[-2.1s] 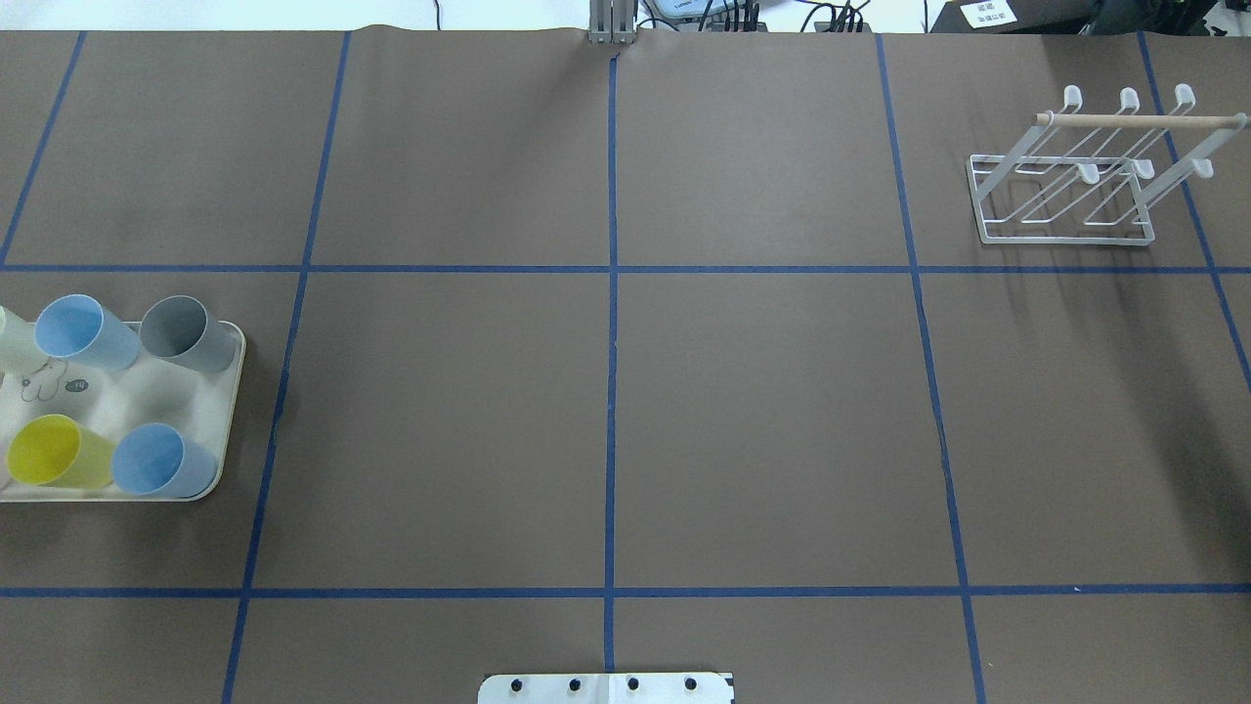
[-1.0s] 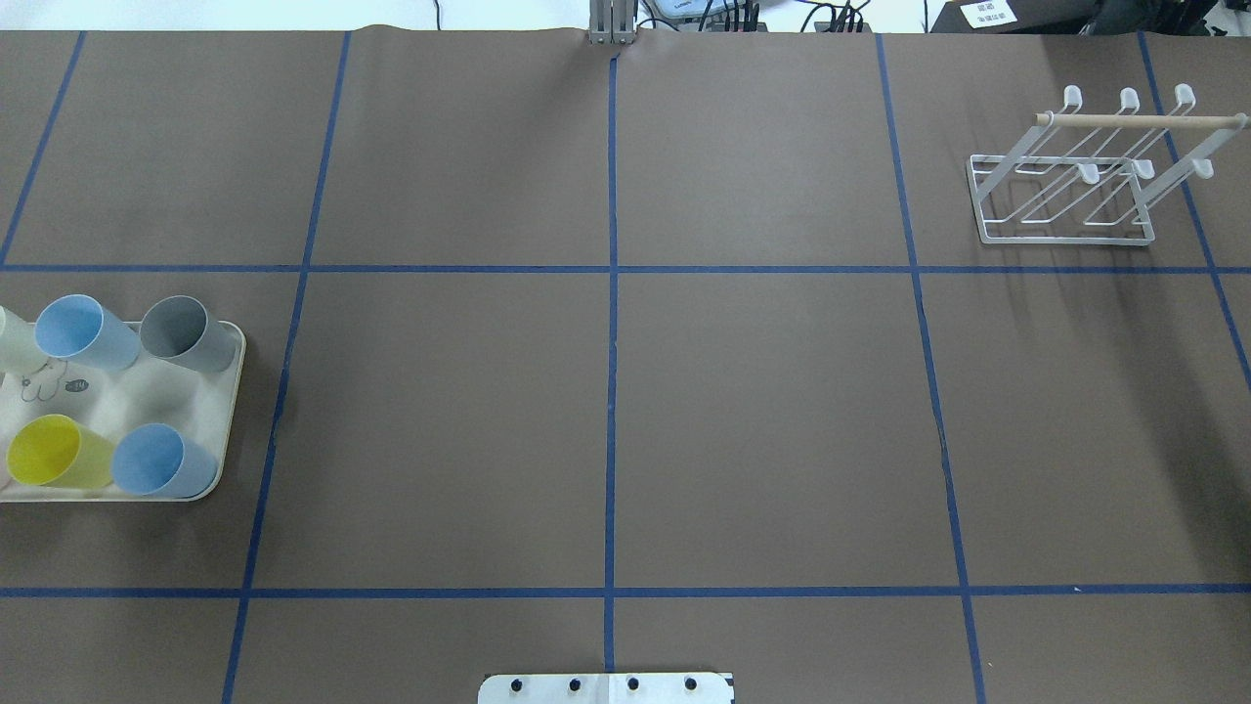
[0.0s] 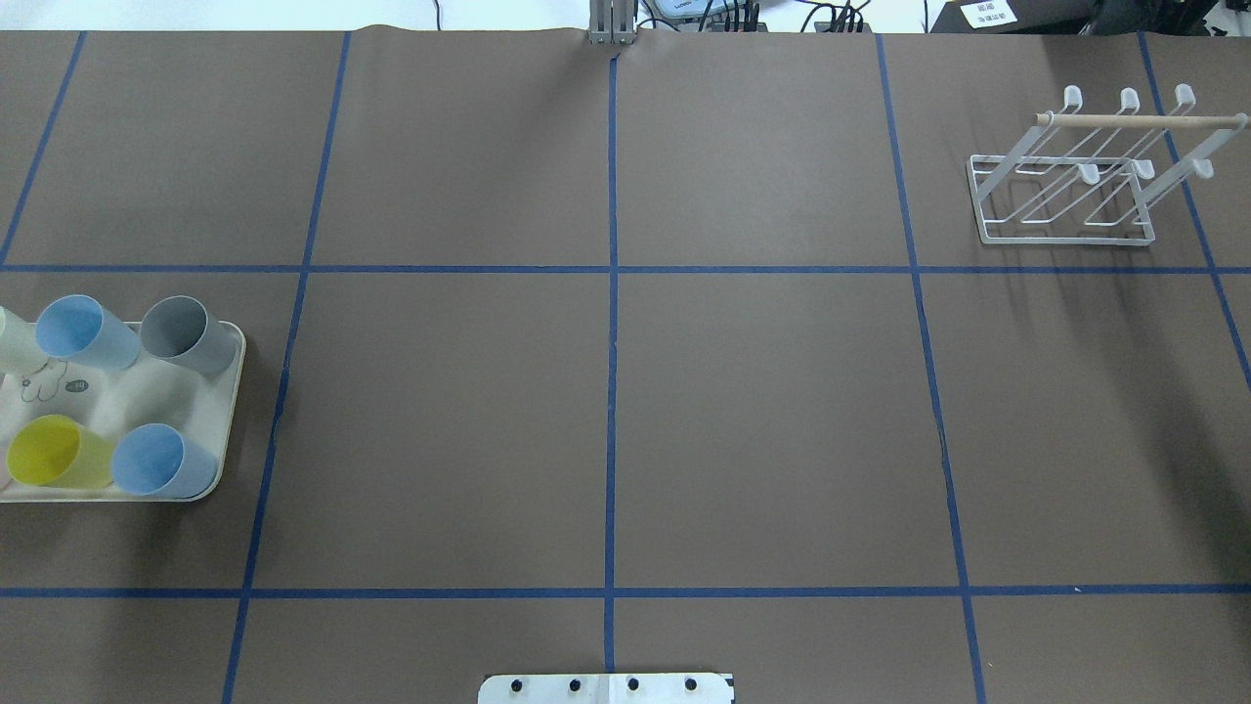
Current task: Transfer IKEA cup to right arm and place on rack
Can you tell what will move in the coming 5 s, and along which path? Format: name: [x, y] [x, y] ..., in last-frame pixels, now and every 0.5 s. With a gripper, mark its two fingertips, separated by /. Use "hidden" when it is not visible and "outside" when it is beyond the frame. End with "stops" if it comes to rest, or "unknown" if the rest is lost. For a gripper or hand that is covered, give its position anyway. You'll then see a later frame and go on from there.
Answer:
white cup: [12, 342] [12, 342] [12, 342] [9, 339] [6, 324] [12, 267] [103, 209] [302, 209] [453, 187] [521, 162] [573, 149]
robot's left gripper: outside outside outside outside outside outside [55, 204]/[58, 204] [284, 236]/[287, 235] [412, 207]/[414, 205] [500, 196]/[502, 194] [543, 186]/[545, 183]
robot's right gripper: outside outside outside [1247, 299]/outside [1237, 298]/outside [1208, 294]/outside [1078, 257]/[1147, 261] [941, 241]/[1006, 257] [808, 229]/[866, 279] [743, 183]/[780, 260] [730, 148]/[735, 236]

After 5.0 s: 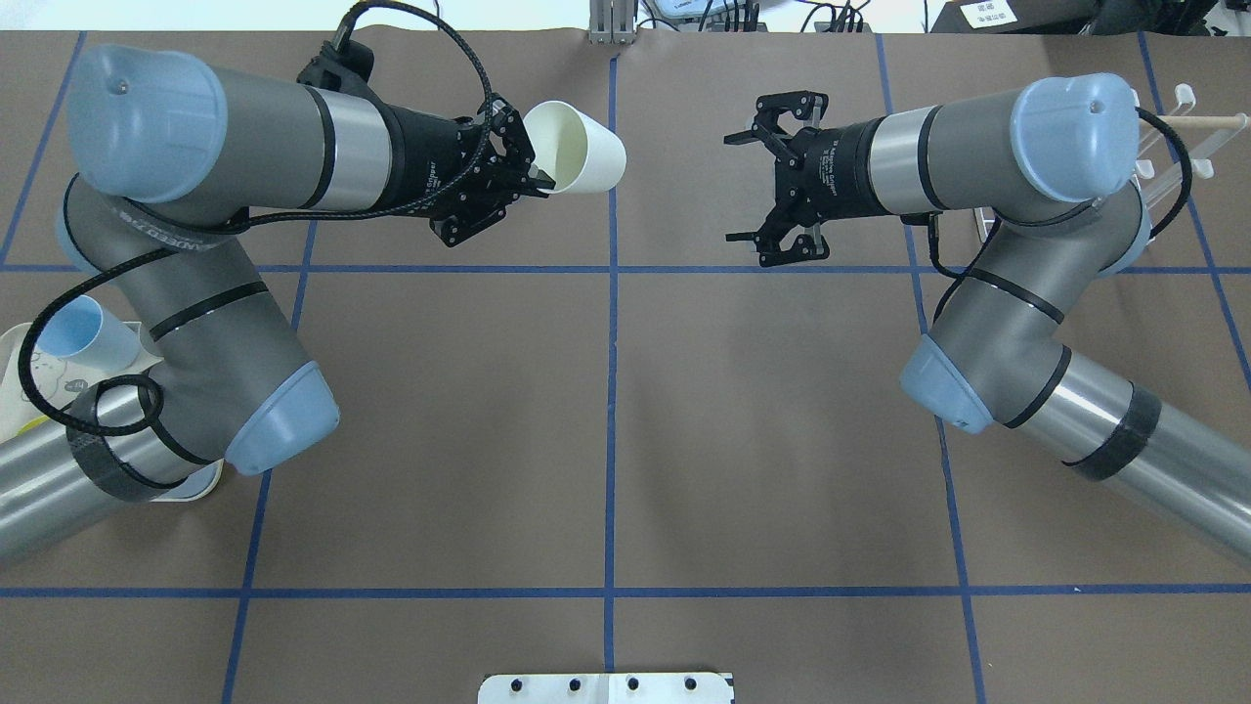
white cup: [575, 149] [592, 147] [617, 174] [634, 181] [642, 188] [645, 194] [644, 197] [668, 184] [784, 170] [977, 162] [1099, 164]
robot's left gripper: [544, 186]/[546, 183] [562, 182]/[563, 179] [587, 211]/[588, 209] [604, 218]/[605, 216] [613, 226]/[615, 224] [617, 229]/[619, 227] [611, 239]/[626, 215] [579, 263]/[627, 182] [568, 251]/[616, 170] [548, 233]/[594, 150] [532, 230]/[576, 148]
robot's right gripper: [729, 148]/[733, 236] [701, 152]/[696, 241] [688, 145]/[681, 235] [676, 154]/[670, 244] [668, 161]/[662, 251] [660, 172]/[656, 250] [654, 180]/[651, 243] [668, 165]/[666, 229] [820, 140]/[828, 199] [990, 111]/[1015, 152] [1087, 107]/[1134, 125]

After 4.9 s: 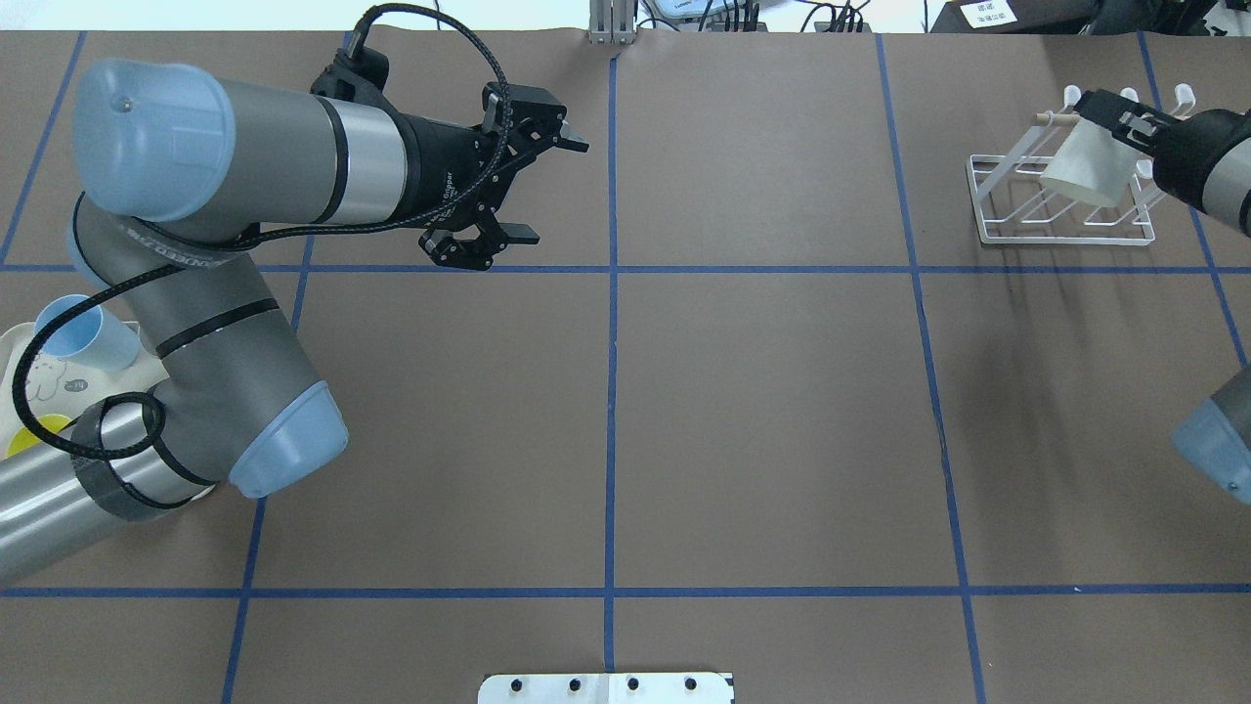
white cup: [1093, 162] [1121, 169] [1136, 164] [1124, 153] [1121, 146] [1122, 142] [1108, 155] [1089, 174] [1071, 189] stops
robot's left gripper: [535, 230]/[579, 148] [523, 233]/[566, 151] [521, 235]/[564, 154] [520, 235]/[563, 154] [521, 235]/[564, 153] [521, 235]/[565, 152] [522, 236]/[566, 154] [522, 236]/[566, 155] [522, 236]/[566, 154] [495, 218]/[540, 138] [336, 195]/[397, 150]
robot's right gripper: [1077, 100]/[1118, 123] [1097, 125]/[1155, 135] [1134, 113]/[1199, 121] [1122, 96]/[1186, 105] [1112, 93]/[1175, 101] [1119, 90]/[1182, 98] [1117, 87]/[1179, 95] [1111, 86]/[1172, 94] [1108, 87]/[1174, 97] [1086, 81]/[1173, 96] [1026, 113]/[1105, 127]

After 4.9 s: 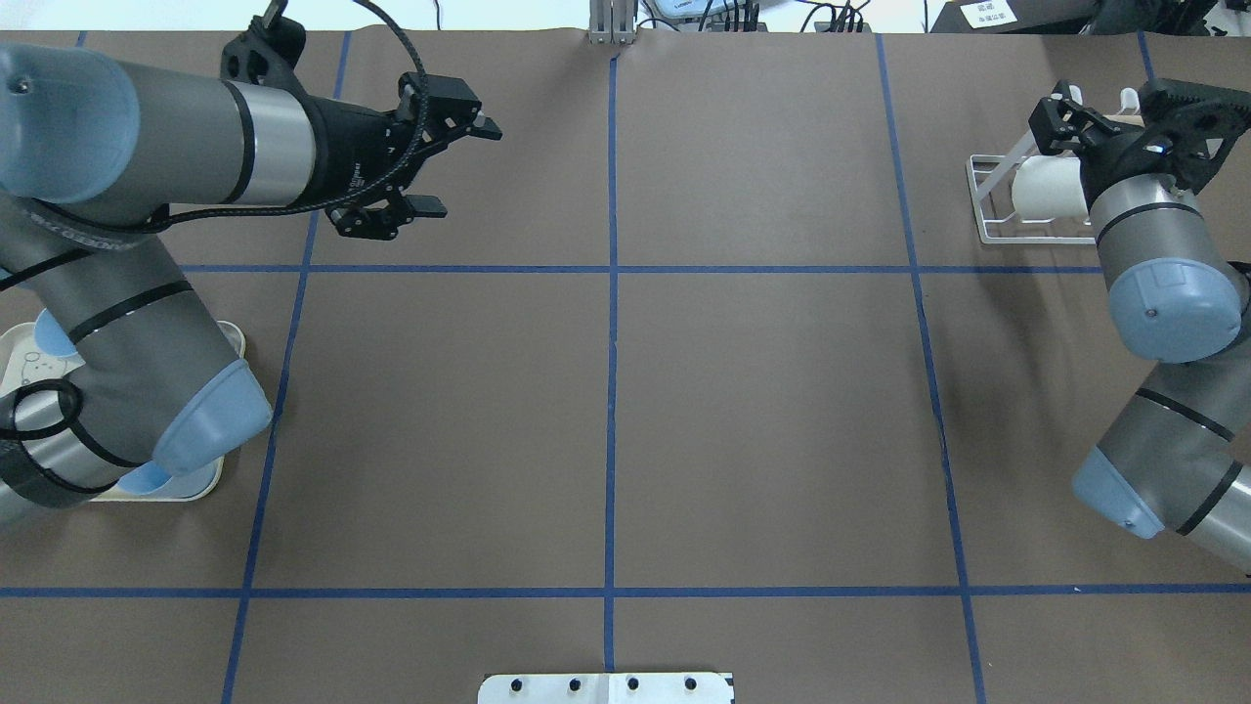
pink cup: hidden hidden hidden hidden hidden hidden hidden hidden [0, 362] [86, 233] [146, 159]
robot's left gripper: [385, 199]/[440, 143] [154, 192]/[237, 190] outside/[10, 337] outside outside outside outside outside outside outside [222, 152]/[223, 150]
robot's right gripper: [1041, 99]/[1123, 113] [991, 154]/[1064, 167] [949, 211]/[1016, 221] [929, 223]/[992, 240] [919, 226]/[980, 246] [913, 232]/[974, 253] [898, 238]/[958, 260] [888, 238]/[947, 261] [857, 218]/[910, 252] [783, 214]/[829, 266] [752, 241]/[790, 300]

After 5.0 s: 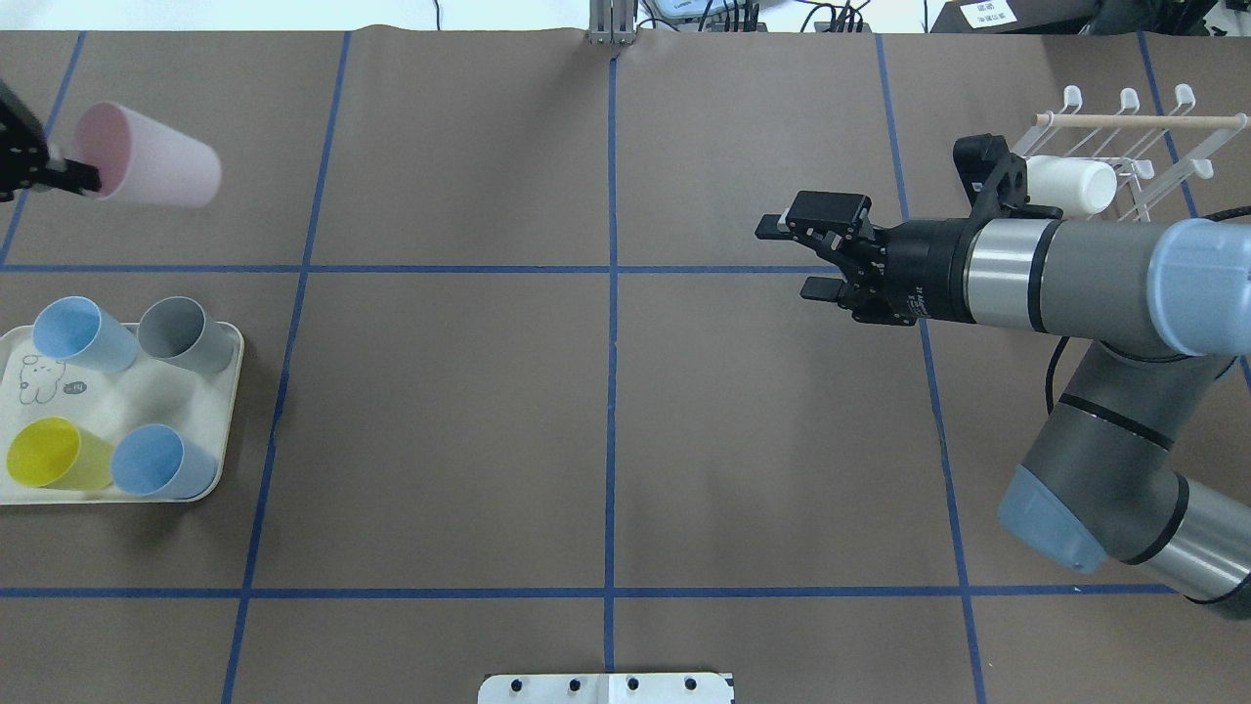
pink cup: [147, 158] [362, 160] [520, 163] [562, 170] [590, 203] [611, 231] [617, 238] [623, 245] [631, 247] [650, 229] [709, 221]
robot's left gripper: [231, 153]/[233, 151] [416, 208]/[417, 205] [487, 224]/[487, 221] [520, 230]/[520, 227] [550, 261]/[550, 258] [569, 294]/[570, 291] [590, 306]/[590, 303] [593, 309]/[593, 300] [575, 354]/[581, 248] [546, 334]/[548, 207] [505, 290]/[508, 177]
robot's right gripper: [752, 241]/[789, 301] [747, 241]/[767, 318] [721, 192]/[721, 301] [698, 184]/[683, 306] [683, 197]/[666, 320] [680, 195]/[663, 317] [680, 195]/[662, 317] [669, 205]/[656, 299] [669, 203]/[655, 293] [689, 184]/[672, 271] [772, 183]/[765, 241]

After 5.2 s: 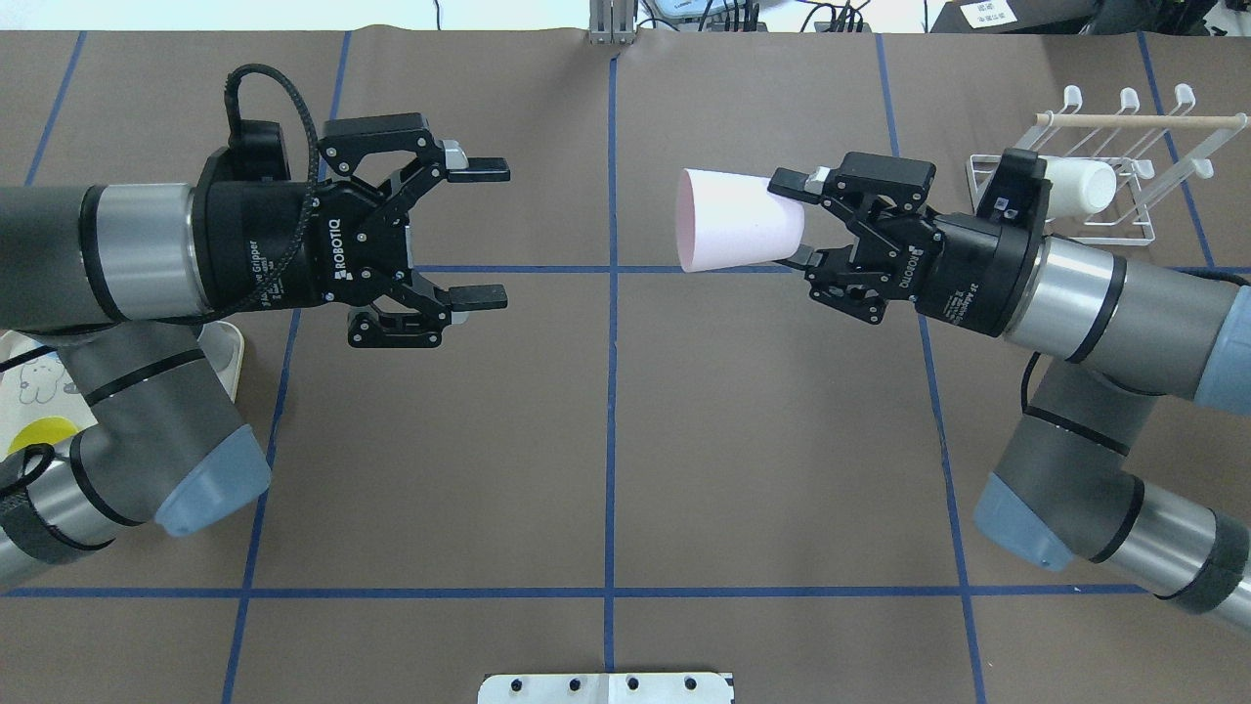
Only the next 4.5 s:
pink cup: [739, 221] [884, 205] [1024, 161] [1127, 142] [1172, 149] [1188, 149] [1176, 150] [1165, 160] [1149, 175] [1138, 186]
robot's right gripper: [808, 182]/[807, 230] [907, 180]/[926, 201] [1018, 138]/[1058, 148] [1133, 112]/[1178, 123] [1190, 123]/[1244, 127] [1191, 123]/[1246, 125] [1170, 122]/[1226, 124] [1160, 134]/[1215, 135] [1144, 147]/[1198, 147] [1129, 143]/[1205, 143]

